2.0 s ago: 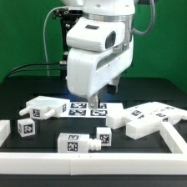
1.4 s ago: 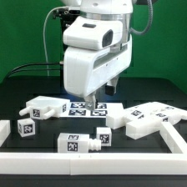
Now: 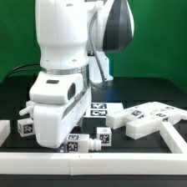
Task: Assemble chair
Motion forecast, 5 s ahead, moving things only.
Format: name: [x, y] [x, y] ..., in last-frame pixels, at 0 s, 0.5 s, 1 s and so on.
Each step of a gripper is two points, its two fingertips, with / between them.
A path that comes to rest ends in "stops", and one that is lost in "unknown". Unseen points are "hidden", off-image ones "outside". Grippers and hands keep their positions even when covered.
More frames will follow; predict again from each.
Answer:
white chair leg with threaded end: [78, 143] [77, 138] [71, 119] [69, 106] [59, 101] [54, 98] [51, 98] [56, 101] [61, 106] [73, 113] [75, 115]
gripper: [64, 152]/[75, 136] [67, 147]/[71, 140] [59, 117]/[62, 111] [60, 113]/[61, 107] [50, 105]/[45, 100] [46, 105]/[40, 100] [45, 106]/[38, 102] [58, 109]/[50, 107] [56, 111]/[48, 108] [73, 119]/[65, 116] [74, 120]/[63, 116]

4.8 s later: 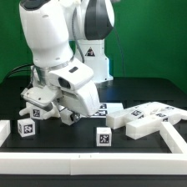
white cube nut: [104, 137] [104, 137] [104, 137] [104, 137] [104, 137] [104, 137] [104, 137] [104, 137] [106, 137] [101, 133] [94, 128]
gripper: [73, 120]/[65, 116] [76, 118]/[60, 109] [85, 112]/[73, 101] [81, 114]/[72, 102] [78, 119]/[82, 104] [70, 122]/[84, 107] [84, 125]/[112, 114] [85, 125]/[116, 118] [97, 136]/[127, 131] [87, 140]/[115, 134] [95, 138]/[108, 135]

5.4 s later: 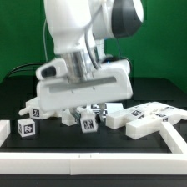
white cube nut: [89, 123] [77, 113] [59, 106] [31, 101] [14, 113] [11, 118] stops
gripper: [84, 125]/[96, 123] [68, 110]/[80, 108] [42, 105]/[54, 104] [25, 105]/[37, 103] [9, 115]/[21, 114] [7, 119]/[18, 117] outside/[25, 110] [37, 97]/[65, 94] [37, 98]/[64, 95] [95, 95]/[121, 97] [101, 95]/[124, 98]

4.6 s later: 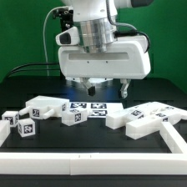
white chair leg with threaded end: [138, 115] [138, 115] [138, 115] [138, 115] [138, 115] [136, 108] [125, 94] [119, 94] [111, 100] [103, 107] [99, 112]
gripper: [94, 95]/[120, 97] [106, 96]/[129, 99] [120, 100]/[142, 103] [130, 107]/[152, 112] [134, 110]/[152, 114] [137, 105]/[146, 108] [122, 85]/[132, 85] [120, 87]/[130, 87] [100, 96]/[110, 96] [101, 100]/[111, 101] [97, 108]/[107, 109]

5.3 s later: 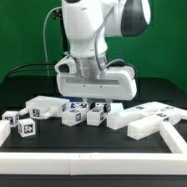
white chair backrest frame: [148, 118] [148, 118] [148, 118] [148, 118] [148, 118] [148, 118] [146, 117] [149, 116] [154, 115] [154, 115] [148, 114]
gripper: [95, 110]/[105, 111] [94, 102]/[116, 103] [113, 102]/[135, 106] [118, 99]/[138, 106] [117, 102]/[137, 107] [123, 106]/[143, 112] [123, 110]/[139, 115] [127, 111]/[136, 113] [140, 108]/[147, 111] [140, 108]/[147, 111] [134, 106]/[138, 109]

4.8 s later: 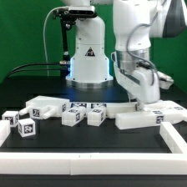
gripper: [134, 106]/[138, 109] [135, 105]/[138, 109] [135, 105]/[138, 109] [123, 101]/[131, 109] [109, 98]/[118, 104] [89, 99]/[102, 104] [83, 98]/[98, 101] [67, 99]/[86, 98] [62, 98]/[81, 98] [47, 99]/[68, 98] [37, 100]/[59, 100]

